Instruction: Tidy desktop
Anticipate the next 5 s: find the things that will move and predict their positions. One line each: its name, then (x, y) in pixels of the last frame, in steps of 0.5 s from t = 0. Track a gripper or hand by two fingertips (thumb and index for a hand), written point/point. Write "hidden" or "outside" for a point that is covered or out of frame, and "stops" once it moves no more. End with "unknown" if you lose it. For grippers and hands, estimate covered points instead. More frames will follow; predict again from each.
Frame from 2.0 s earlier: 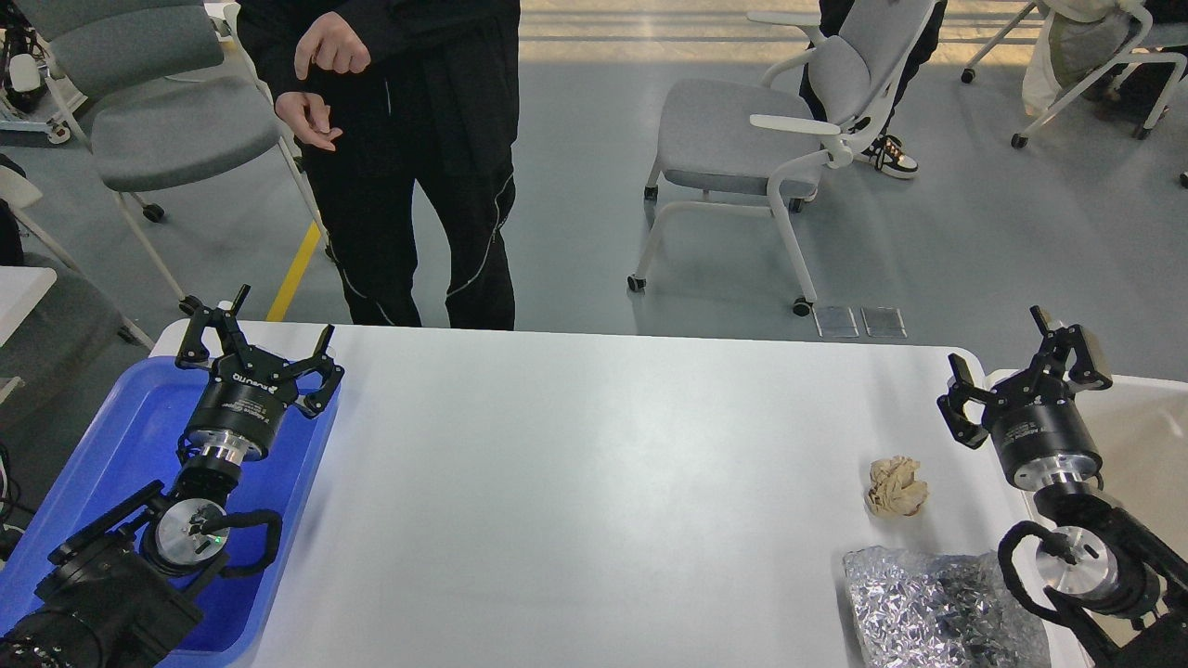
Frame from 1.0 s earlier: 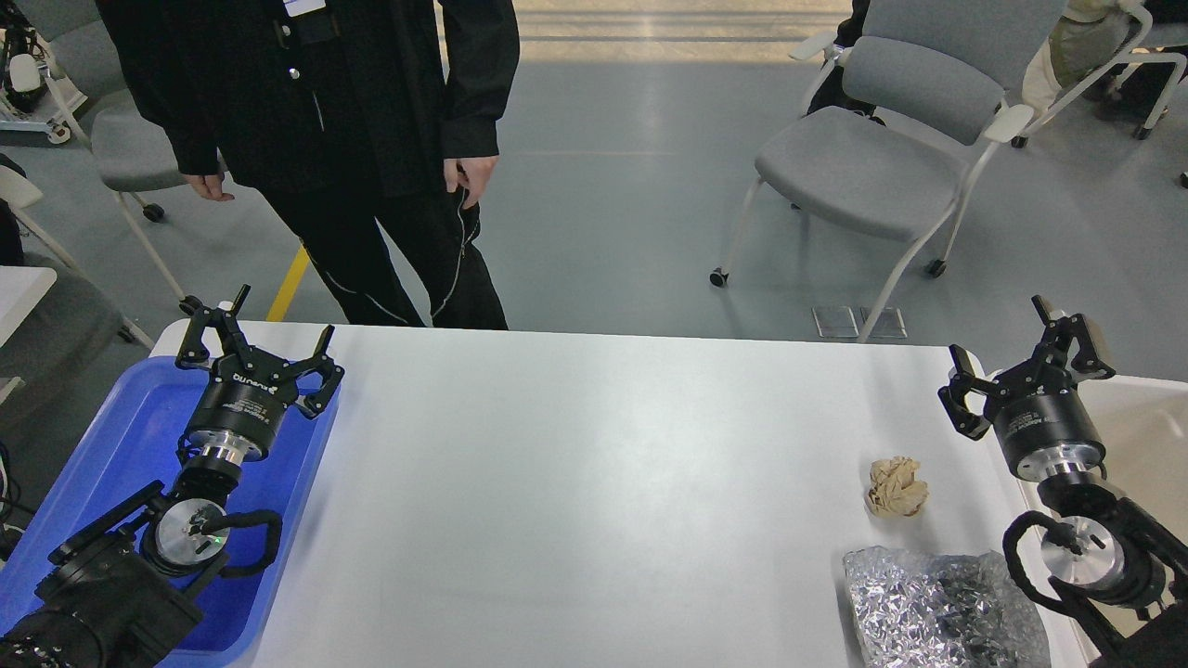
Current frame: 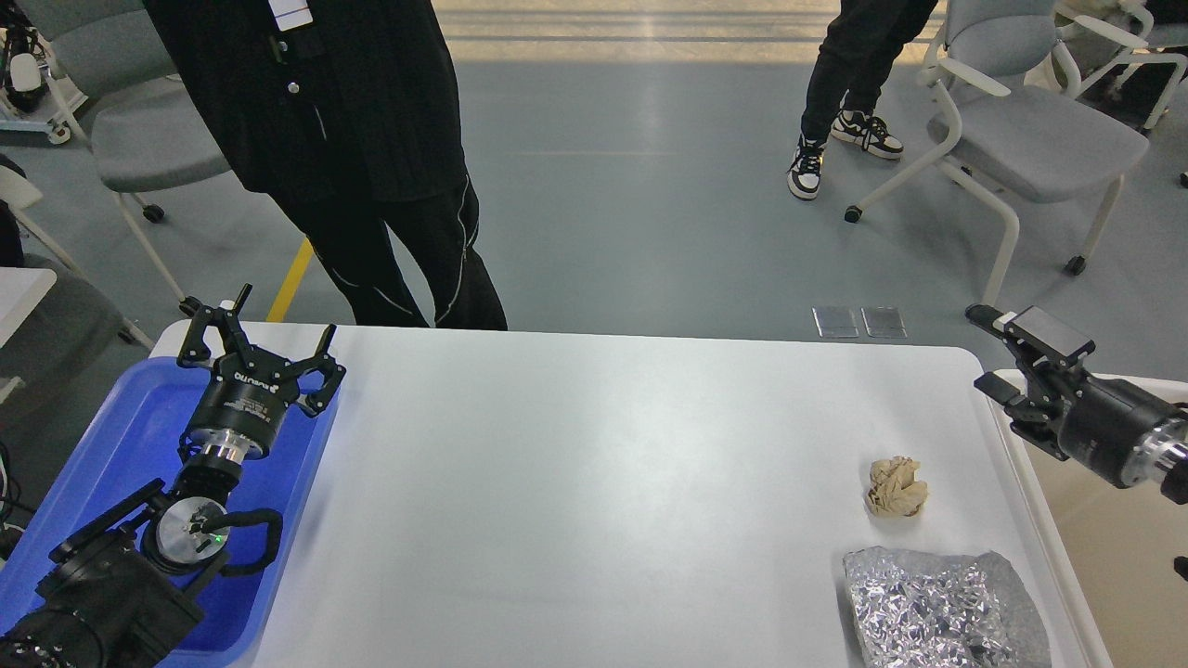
crumpled aluminum foil tray: (945, 614) (945, 614) (945, 614) (945, 614) (945, 614) (957, 613) (961, 603) (1000, 568) (1048, 493) (1075, 445) (1130, 364)
gray wheeled chair: (1017, 126) (1030, 121) (1036, 121) (1058, 126) (1036, 111) (1028, 101) (1057, 107) (1113, 116) (1161, 103) (1183, 121) (1186, 130)
robot's right gripper: (990, 292)/(984, 354) (964, 384)/(1009, 413) (992, 526)/(1057, 522) (1006, 598)/(1075, 590) (996, 603)/(1041, 598) (1008, 598)/(1008, 598) (1012, 590)/(1012, 590) (1059, 541)/(1059, 541) (1113, 453)/(1113, 453) (1147, 401)/(1147, 401) outside

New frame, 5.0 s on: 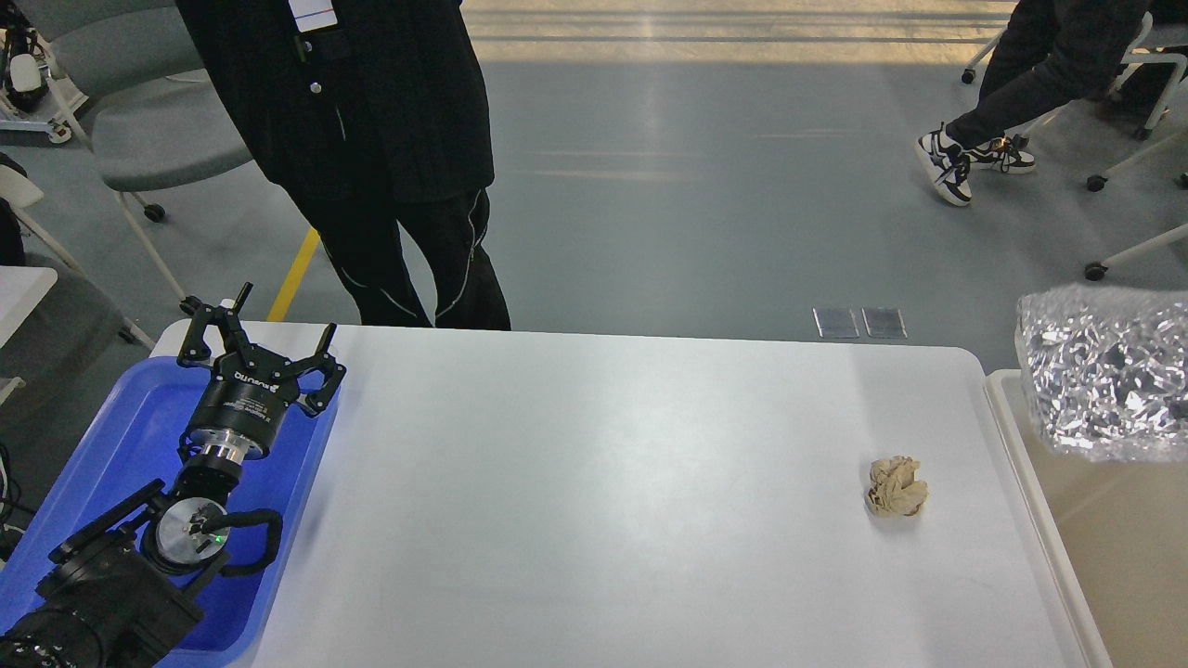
crumpled aluminum foil tray: (1125, 371) (1186, 284) hidden hidden hidden (1169, 494) (1099, 538) hidden hidden hidden hidden
human hand on the left: outside outside outside outside (190, 165)/(216, 185) (257, 104)/(283, 125) (236, 100)/(260, 117) (211, 172)/(220, 199) (270, 144)/(280, 169) (412, 148)/(416, 168) (539, 136)/(542, 151)
human hand on the right: outside outside outside outside (232, 139)/(229, 174) (240, 93)/(243, 111) (219, 83)/(228, 100) (259, 78)/(265, 95) (235, 84)/(241, 118) (359, 82)/(373, 116) (493, 80)/(502, 100)
robot's right gripper: outside outside outside outside outside outside outside outside outside outside/(1157, 426) (1103, 344)/(1021, 380)

